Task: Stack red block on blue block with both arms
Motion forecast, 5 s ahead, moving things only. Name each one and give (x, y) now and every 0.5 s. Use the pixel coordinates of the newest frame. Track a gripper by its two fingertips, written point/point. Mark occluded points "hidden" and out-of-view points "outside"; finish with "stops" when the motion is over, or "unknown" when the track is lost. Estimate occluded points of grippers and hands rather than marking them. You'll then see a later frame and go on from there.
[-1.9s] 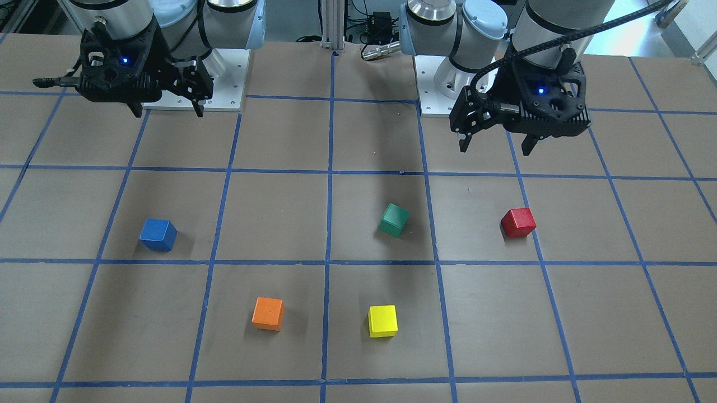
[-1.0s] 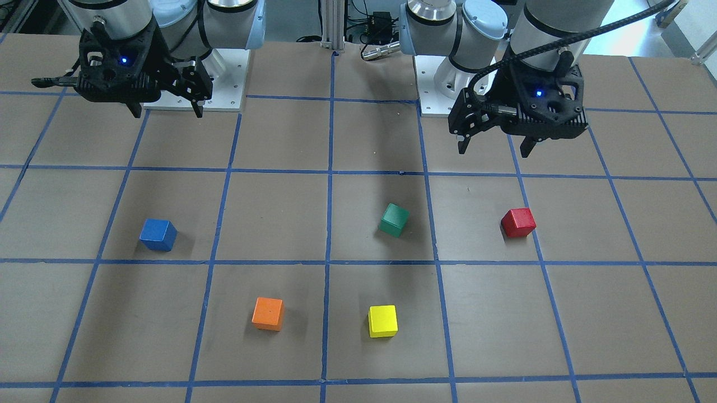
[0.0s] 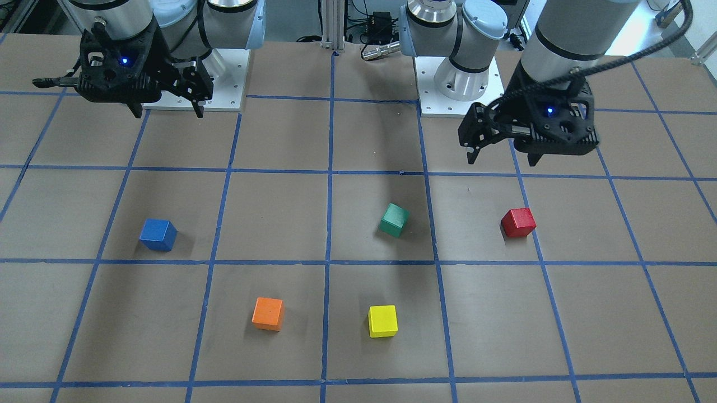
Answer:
red block: (518, 223) (518, 223) (518, 223) (518, 223) (517, 221) (517, 220) (515, 218) (447, 221) (379, 225) (356, 234) (342, 244)
robot's left gripper: (546, 172)/(494, 173) (579, 197)/(536, 202) (568, 209)/(531, 212) (547, 216)/(512, 216) (533, 222)/(502, 222) (529, 229)/(510, 229) (523, 223)/(502, 223) (463, 222)/(440, 223) (392, 227)/(368, 226) (351, 243)/(327, 242) (340, 257)/(316, 257)

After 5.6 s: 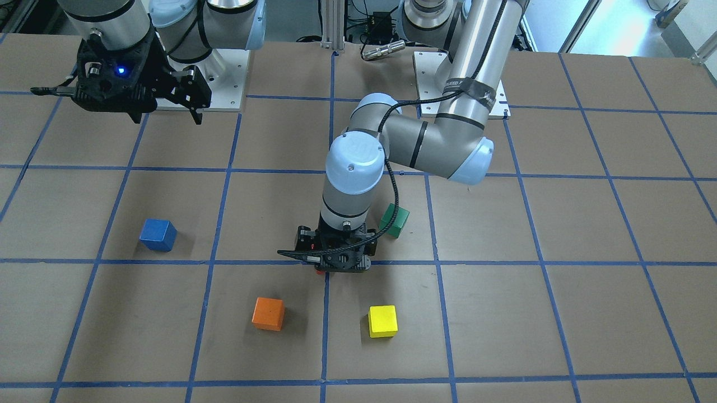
red block: (325, 256) (325, 256) (325, 256) (325, 256) (325, 256) (325, 256) (325, 256) (325, 256) (323, 253) (265, 243) (197, 230)
robot's left gripper: (351, 260)/(313, 259) (431, 244)/(383, 243) (519, 162)/(464, 155) (536, 139)/(480, 132) (529, 146)/(474, 140) stops
robot's right gripper: (198, 121)/(142, 120) (205, 141)/(150, 142) (268, 201)/(217, 210) (318, 227)/(273, 240) (336, 237)/(295, 252) (343, 240)/(304, 255) (345, 240)/(307, 255) (343, 241)/(309, 255) (336, 244)/(314, 253) (288, 232)/(261, 239) (204, 222)/(175, 223)

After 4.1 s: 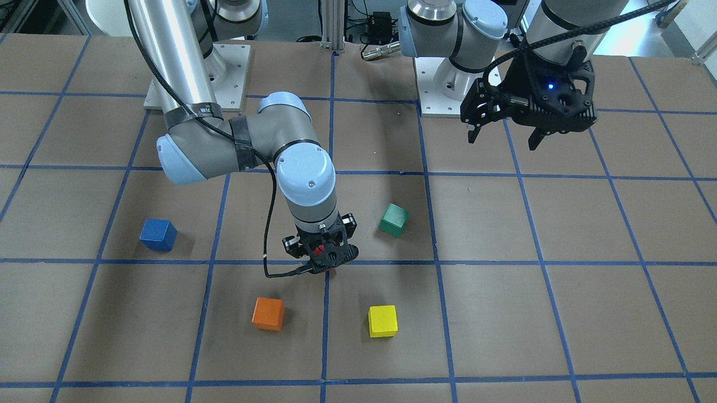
red block: (323, 253) (254, 241) (186, 228) (149, 224) (135, 225) (139, 224) (143, 224) (148, 223) stops
robot's right gripper: (334, 243)/(312, 252) (272, 231)/(245, 237) (194, 219)/(166, 220) (154, 214)/(127, 214) (150, 220)/(123, 220) (154, 218)/(128, 219) (158, 219)/(132, 219) (162, 217)/(136, 218) (163, 216)/(137, 217) (166, 212)/(122, 214) (146, 191)/(96, 192)

